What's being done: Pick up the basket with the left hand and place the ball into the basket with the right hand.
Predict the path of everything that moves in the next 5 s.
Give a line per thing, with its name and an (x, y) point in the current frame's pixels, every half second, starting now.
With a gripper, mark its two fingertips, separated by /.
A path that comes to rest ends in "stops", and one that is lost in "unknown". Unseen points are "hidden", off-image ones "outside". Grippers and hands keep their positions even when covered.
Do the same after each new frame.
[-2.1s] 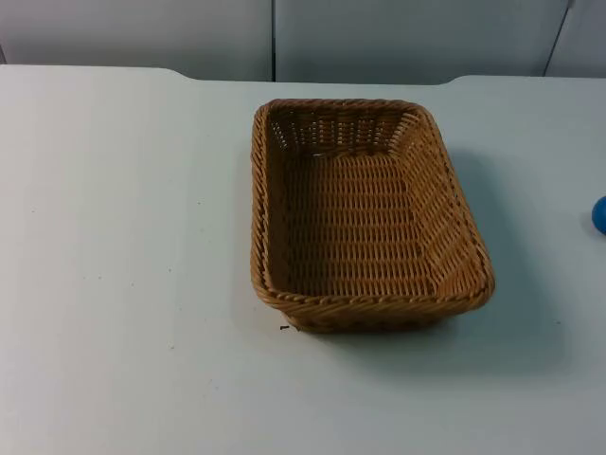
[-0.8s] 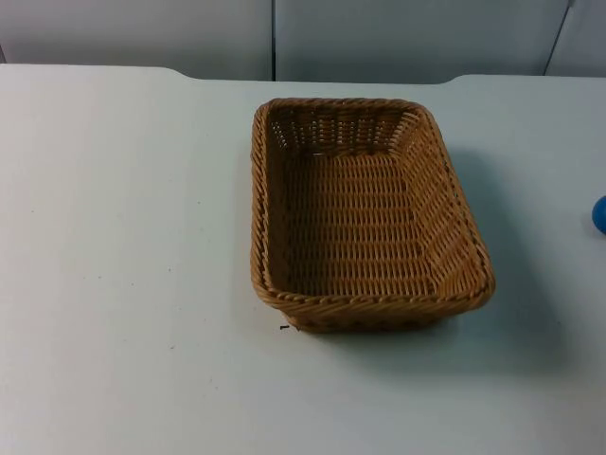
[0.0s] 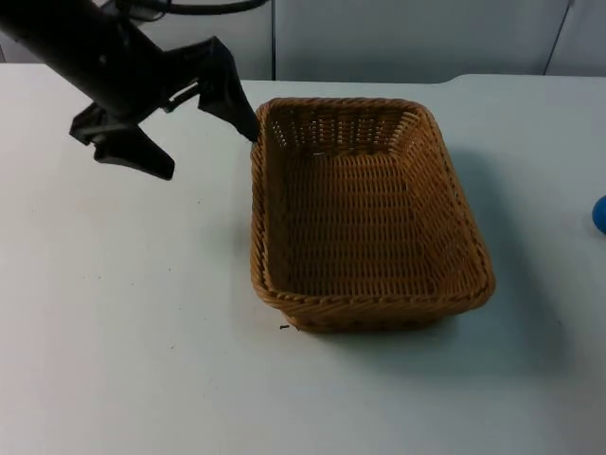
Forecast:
brown wicker basket: (364, 215) (364, 215) (359, 211) (357, 208) (358, 207) (358, 207) (358, 207) (359, 207) (338, 193) (331, 152) (327, 153)
blue ball: (604, 216) (604, 216) (604, 216) (604, 216) (604, 216) (604, 216) hidden (501, 4) hidden hidden hidden
robot's left gripper: (182, 169)/(252, 139) (229, 221)/(297, 194) (273, 219)/(282, 215) (273, 218)/(282, 214) (274, 219)/(282, 214) (274, 219)/(282, 214) (274, 219)/(282, 214) (274, 220)/(282, 215) (257, 188)/(266, 183) (243, 149)/(253, 144) (239, 147)/(249, 142)
robot's right gripper: outside outside outside outside outside outside outside outside (390, 91)/(425, 78) (370, 55)/(406, 44) (330, 124)/(363, 113)

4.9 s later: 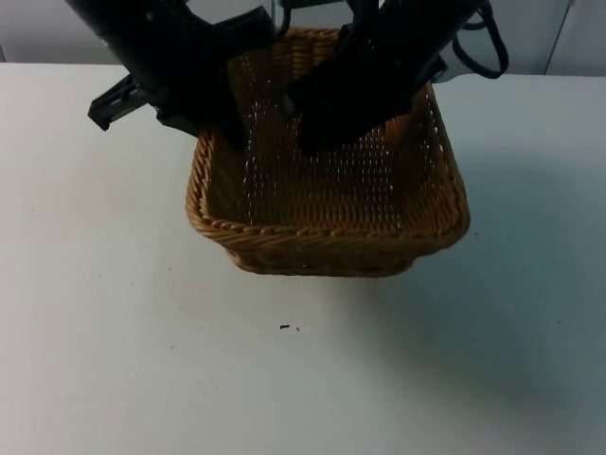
brown wicker basket: (328, 154) (327, 152) (326, 161) (321, 187) (316, 213) stops
blue ball: hidden hidden (334, 137) (349, 164) (365, 191) stops
robot's left gripper: (240, 147)/(250, 143) (239, 146)/(249, 141) (239, 145)/(249, 140) (238, 178)/(247, 175) (237, 214)/(247, 211) (202, 169)/(277, 127) outside outside outside outside outside
robot's right gripper: (333, 122)/(366, 111) (323, 125)/(369, 109) outside outside outside outside outside outside outside outside outside

